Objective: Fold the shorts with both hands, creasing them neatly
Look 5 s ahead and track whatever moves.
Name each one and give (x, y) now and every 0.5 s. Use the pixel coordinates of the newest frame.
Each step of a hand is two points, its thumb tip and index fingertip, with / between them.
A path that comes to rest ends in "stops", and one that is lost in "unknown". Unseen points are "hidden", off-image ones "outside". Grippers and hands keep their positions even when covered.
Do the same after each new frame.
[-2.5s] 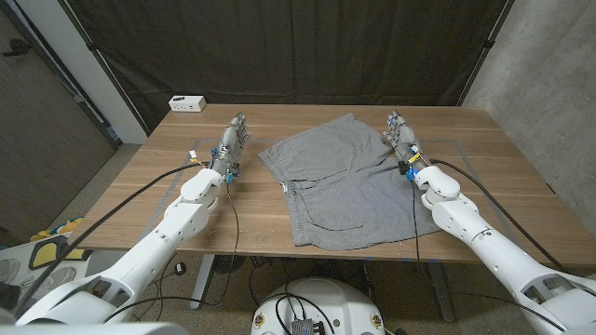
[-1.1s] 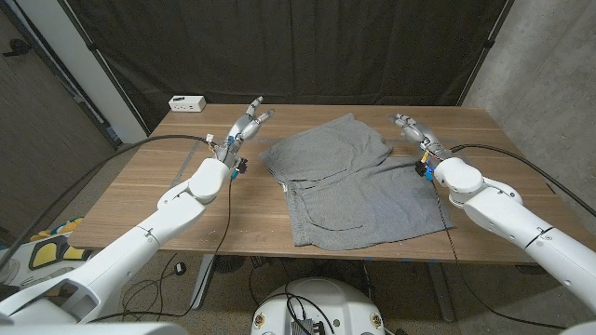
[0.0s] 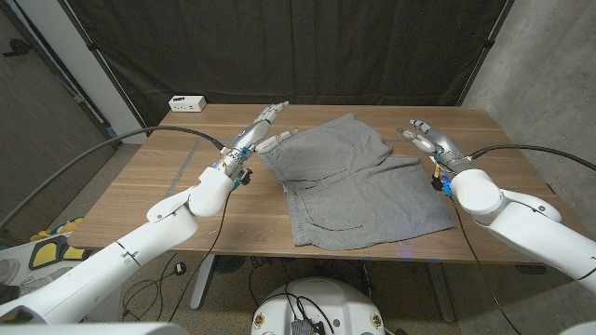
left robot hand: (297, 130)/(288, 102) (306, 140)/(297, 109) (313, 150)/(306, 117) (318, 161)/(314, 128) (321, 170)/(320, 137) (323, 180)/(324, 147) (321, 190)/(326, 158) (317, 201)/(324, 170) (313, 212)/(320, 179) (309, 223)/(315, 185) (302, 232)/(313, 189)
right robot hand: (398, 129)/(411, 121) (403, 140)/(418, 129) (411, 150)/(426, 140) (419, 163)/(436, 152) (424, 175)/(442, 164) (426, 187)/(445, 174) (426, 196)/(444, 184) (427, 204)/(445, 192) (430, 214)/(448, 198) (432, 222)/(450, 203) (433, 227)/(451, 207)

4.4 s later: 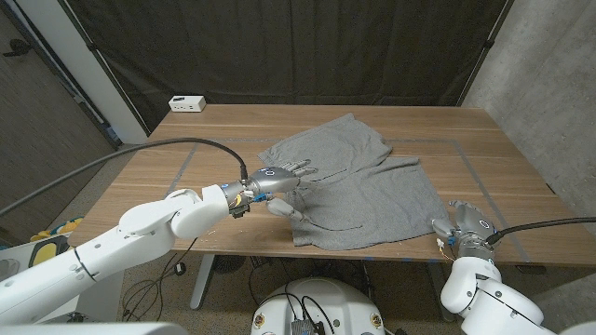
left robot hand: (310, 221)/(316, 184) (303, 231)/(314, 187) (301, 235)/(311, 195) (303, 239)/(310, 210) (305, 238)/(311, 220) (307, 232)/(312, 220) (308, 226)/(313, 220) (309, 223)/(314, 216) (310, 219)/(314, 212) (308, 212)/(313, 205) (305, 203)/(310, 194)
right robot hand: (432, 221)/(450, 203) (433, 226)/(452, 206) (432, 233)/(448, 212) (432, 233)/(445, 214) (433, 231)/(443, 216) (434, 228)/(442, 217) (435, 224)/(442, 217) (437, 216)/(443, 208) (439, 207)/(444, 200) (441, 203)/(445, 195) (444, 209)/(448, 201)

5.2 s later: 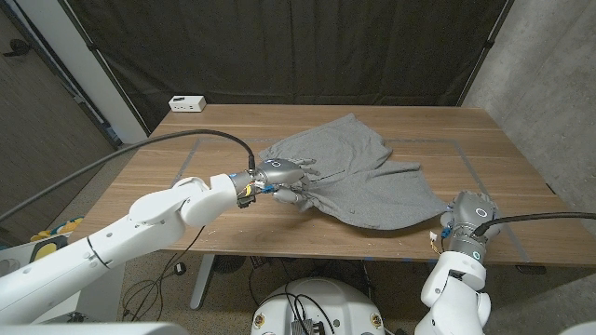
grey shorts: (353, 177) (353, 173) (352, 168) (352, 165) (352, 164) (352, 162) (351, 160) (350, 157) (349, 154) (346, 151) (342, 147)
left robot hand: (304, 200)/(309, 190) (295, 192)/(302, 183) (287, 184)/(295, 176) (279, 175)/(287, 168) (271, 169)/(278, 161) (267, 163)/(274, 157) (267, 157)/(273, 153) (268, 151)/(273, 149) (271, 146)/(275, 144) (276, 141)/(279, 139) (271, 137)/(275, 135)
right robot hand: (445, 213)/(450, 206) (452, 203)/(457, 195) (459, 193)/(463, 185) (459, 180)/(464, 171) (451, 161)/(456, 152) (441, 144)/(446, 136) (432, 133)/(435, 125) (423, 122)/(425, 113) (415, 113)/(417, 105) (409, 107)/(411, 100) (399, 102)/(399, 95)

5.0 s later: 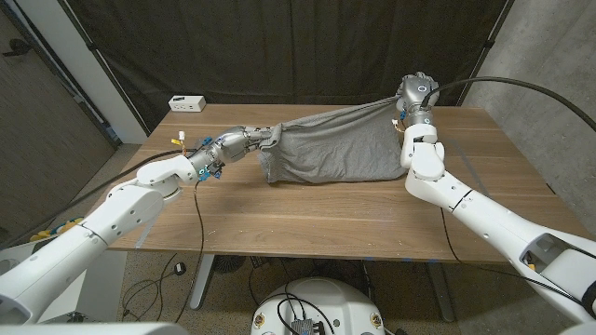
grey shorts: (342, 147) (337, 144) (333, 143) (329, 144) (324, 145) (319, 153) (318, 154) stops
left robot hand: (271, 137)/(275, 135) (268, 136)/(272, 132) (264, 135)/(268, 130) (260, 134)/(264, 129) (257, 135)/(261, 129) (251, 140)/(253, 133) (246, 137)/(247, 125) (241, 134)/(240, 116) (250, 125)/(242, 105) (262, 114)/(247, 92) (274, 103)/(252, 80)
right robot hand: (399, 102)/(399, 95) (390, 99)/(391, 92) (384, 99)/(385, 92) (377, 100)/(378, 93) (371, 102)/(372, 96) (364, 107)/(362, 99) (363, 111)/(364, 102) (362, 115)/(365, 105) (360, 111)/(364, 102) (358, 106)/(362, 98) (356, 101)/(360, 94)

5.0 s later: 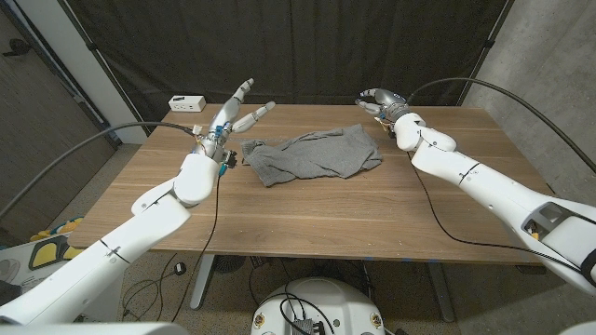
left robot hand: (274, 103)/(252, 80) (283, 118)/(261, 84) (286, 133)/(267, 95) (283, 148)/(267, 108) (279, 157)/(267, 116) (278, 163)/(268, 121) (275, 167)/(268, 127) (271, 170)/(268, 134) (269, 172)/(268, 141) (269, 172)/(269, 147) (272, 173)/(272, 153)
right robot hand: (356, 101)/(360, 94) (352, 102)/(356, 94) (349, 112)/(352, 103) (348, 125)/(350, 114) (346, 135)/(348, 124) (347, 144)/(346, 132) (347, 150)/(346, 140) (346, 156)/(346, 146) (346, 161)/(347, 152) stops

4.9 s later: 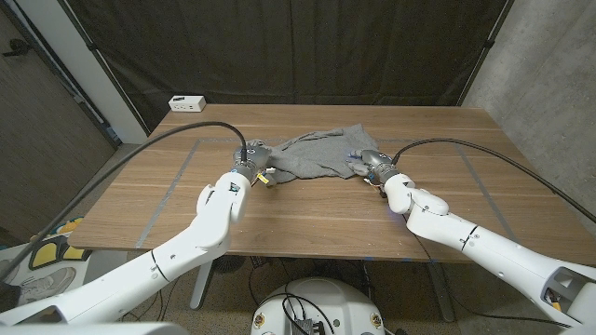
grey shorts: (316, 156) (316, 155) (316, 155) (316, 154) (316, 154) (318, 151) (323, 147) (327, 143) (329, 141) stops
left robot hand: (271, 173)/(271, 152) (276, 172)/(276, 157) (280, 172)/(280, 161) (282, 171)/(283, 161) (284, 169)/(285, 159) (287, 160)/(288, 150) (290, 145)/(293, 135) (294, 133)/(298, 122) (296, 123)/(301, 111) (301, 113)/(306, 101) (304, 108)/(310, 97)

